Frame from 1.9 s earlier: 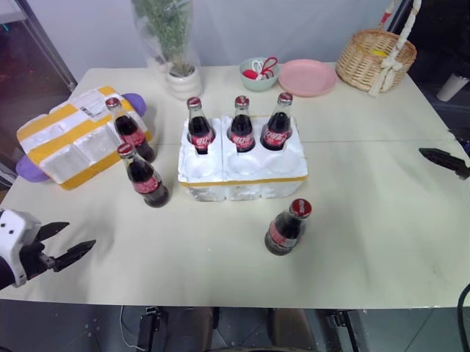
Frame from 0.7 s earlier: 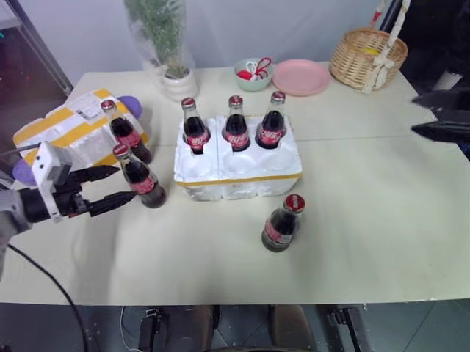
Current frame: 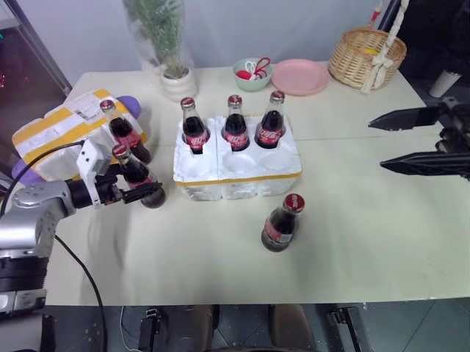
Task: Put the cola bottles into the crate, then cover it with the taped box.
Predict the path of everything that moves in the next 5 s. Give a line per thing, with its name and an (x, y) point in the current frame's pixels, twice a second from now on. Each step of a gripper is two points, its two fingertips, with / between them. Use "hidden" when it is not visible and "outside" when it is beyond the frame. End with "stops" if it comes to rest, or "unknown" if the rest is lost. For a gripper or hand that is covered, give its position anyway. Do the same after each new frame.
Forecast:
glass cola bottle: (142, 178) (138, 169) (205, 136) (244, 137) (252, 147) stops
glass cola bottle: (129, 133) (129, 133) (129, 133) (129, 133) (129, 133) (129, 133) (133, 131) (137, 130) (160, 128) (183, 126) (196, 132)
left gripper: (144, 166)/(162, 184) (148, 156)/(159, 177) (214, 124)/(224, 147) (242, 127)/(248, 155) (191, 121)/(202, 155) (122, 118)/(141, 131) (131, 119)/(151, 131) (135, 119)/(155, 129) (163, 117)/(180, 132) (191, 116)/(205, 136) (207, 122)/(218, 143)
right gripper: (368, 125)/(380, 164) (367, 121)/(376, 161) (366, 127)/(369, 164) (362, 130)/(360, 164) (357, 132)/(353, 164) (361, 122)/(355, 154) (361, 118)/(355, 149) (363, 115)/(354, 146) (365, 116)/(354, 147) (367, 118)/(354, 147) (368, 120)/(355, 149)

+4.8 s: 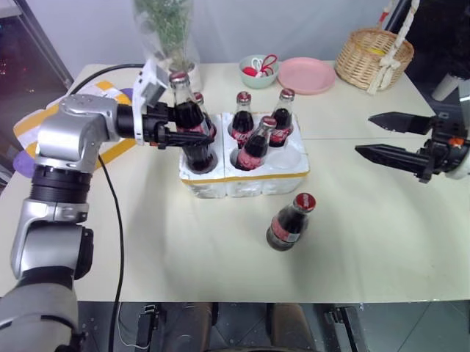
glass cola bottle: (192, 125) (201, 142) (204, 149) stops
glass cola bottle: (286, 224) (286, 224) (286, 224) (286, 224) (286, 224) (304, 194) (317, 154) (295, 129) (281, 147) stops
left gripper: (203, 116)/(214, 139) (213, 132)/(223, 151) (210, 153)/(213, 178) (198, 176)/(190, 215) (209, 172)/(203, 211) (211, 166)/(206, 206) (211, 160)/(207, 200) (210, 157)/(208, 196) (192, 153)/(195, 191) (132, 142)/(148, 180) outside
right gripper: (368, 119)/(355, 148) (368, 121)/(355, 150) (352, 150)/(343, 183) (325, 197)/(323, 235) (290, 204)/(288, 242) (290, 179)/(289, 215) (294, 145)/(292, 174) (284, 121)/(271, 140) (285, 134)/(273, 160) (352, 110)/(342, 141) (392, 97)/(379, 123)

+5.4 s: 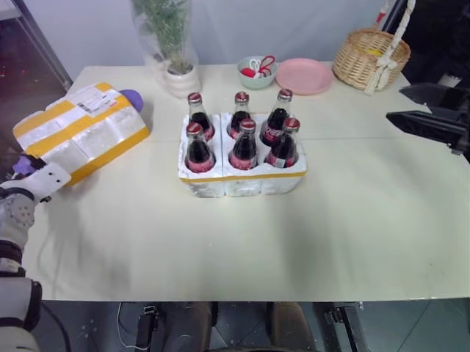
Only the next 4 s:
white foam box with yellow tape: (82, 135) (82, 134) (82, 120) (100, 76) (186, 73) (233, 82) (239, 100) (244, 118) (244, 126)
left gripper: (32, 159)/(38, 171) (35, 158)/(40, 168) (32, 145)/(36, 153) (32, 98)/(36, 105) (97, 77)/(99, 86) (127, 81)/(130, 94) (118, 111)/(124, 131) (109, 140)/(119, 168) (95, 100)/(105, 130)
right gripper: (399, 90)/(386, 116) (412, 82)/(398, 106) (423, 82)/(407, 105) (420, 94)/(401, 116) (411, 107)/(392, 130) (400, 116)/(381, 139) (387, 122)/(371, 148) (373, 129)/(360, 157) (369, 128)/(357, 158)

